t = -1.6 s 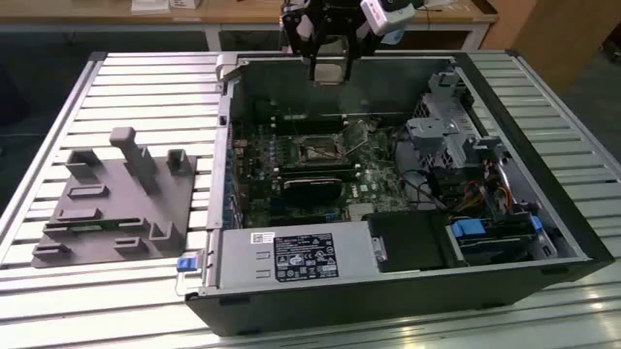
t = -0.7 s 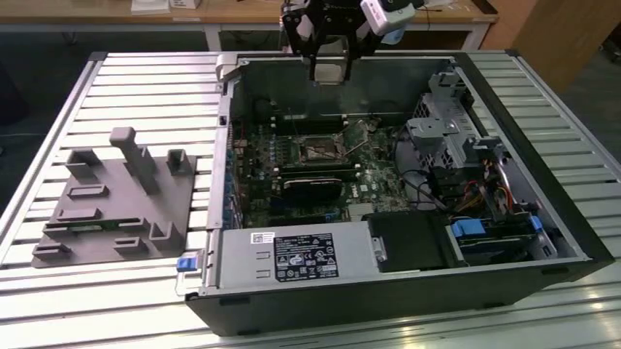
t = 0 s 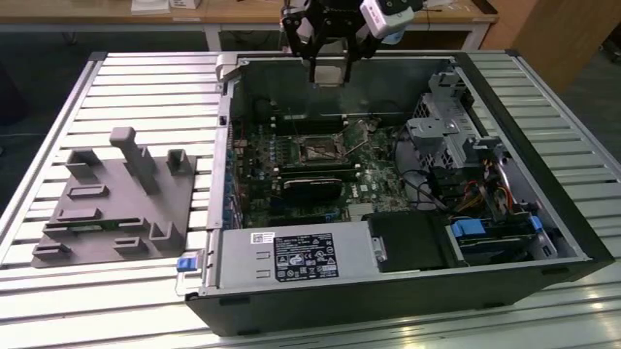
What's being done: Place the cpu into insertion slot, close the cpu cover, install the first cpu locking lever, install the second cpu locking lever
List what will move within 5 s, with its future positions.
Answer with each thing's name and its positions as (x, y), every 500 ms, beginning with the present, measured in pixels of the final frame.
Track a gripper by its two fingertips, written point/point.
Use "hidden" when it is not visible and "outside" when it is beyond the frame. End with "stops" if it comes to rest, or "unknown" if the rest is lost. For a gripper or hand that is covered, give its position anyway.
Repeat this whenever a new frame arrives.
square silver CPU: (328, 76) (328, 79) (328, 81) (328, 83) (327, 85) (327, 87) (327, 88) (327, 90) (326, 93) (326, 96) (326, 100)
gripper: (342, 86)/(314, 87) (341, 89)/(313, 90) (341, 92)/(313, 92) (341, 94)/(313, 94) (340, 96)/(313, 96) (340, 97)/(313, 98) (340, 99)/(313, 99) (340, 100)/(313, 100) (339, 102)/(312, 102) (339, 106)/(312, 106) (338, 110)/(312, 110)

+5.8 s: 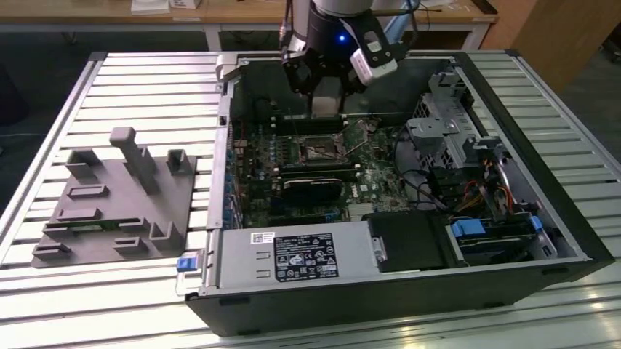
square silver CPU: (325, 107) (324, 110) (324, 113) (323, 117) (322, 120) (322, 122) stops
gripper: (337, 115)/(311, 115) (336, 118)/(311, 119) (335, 121)/(310, 122) (335, 124)/(310, 125) (334, 127)/(310, 127) (333, 129)/(309, 130) (333, 132)/(309, 132) stops

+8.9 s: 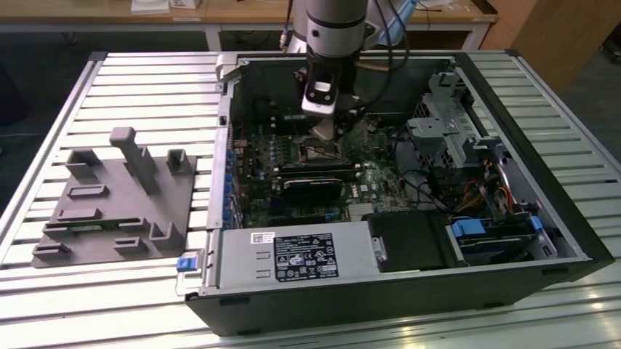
gripper: (336, 143)/(319, 130) (336, 144)/(320, 130) (336, 145)/(321, 130) (335, 146)/(322, 130) (335, 147)/(324, 131) (335, 148)/(325, 131) (334, 149)/(326, 132) (333, 150)/(327, 133) (332, 152)/(329, 134) stops

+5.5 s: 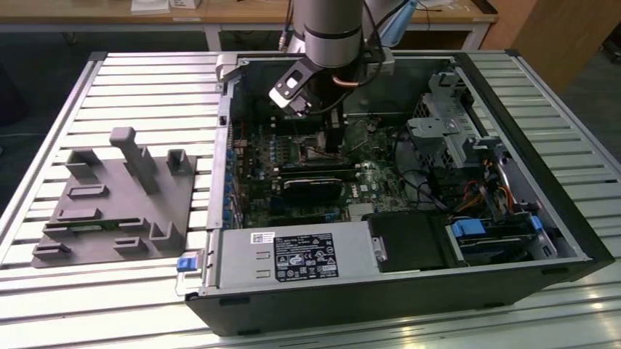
gripper: (331, 155)/(329, 138) (330, 155)/(328, 137) (327, 155)/(325, 138) (325, 156)/(322, 138) (322, 157)/(320, 140) (322, 158)/(320, 141) stops

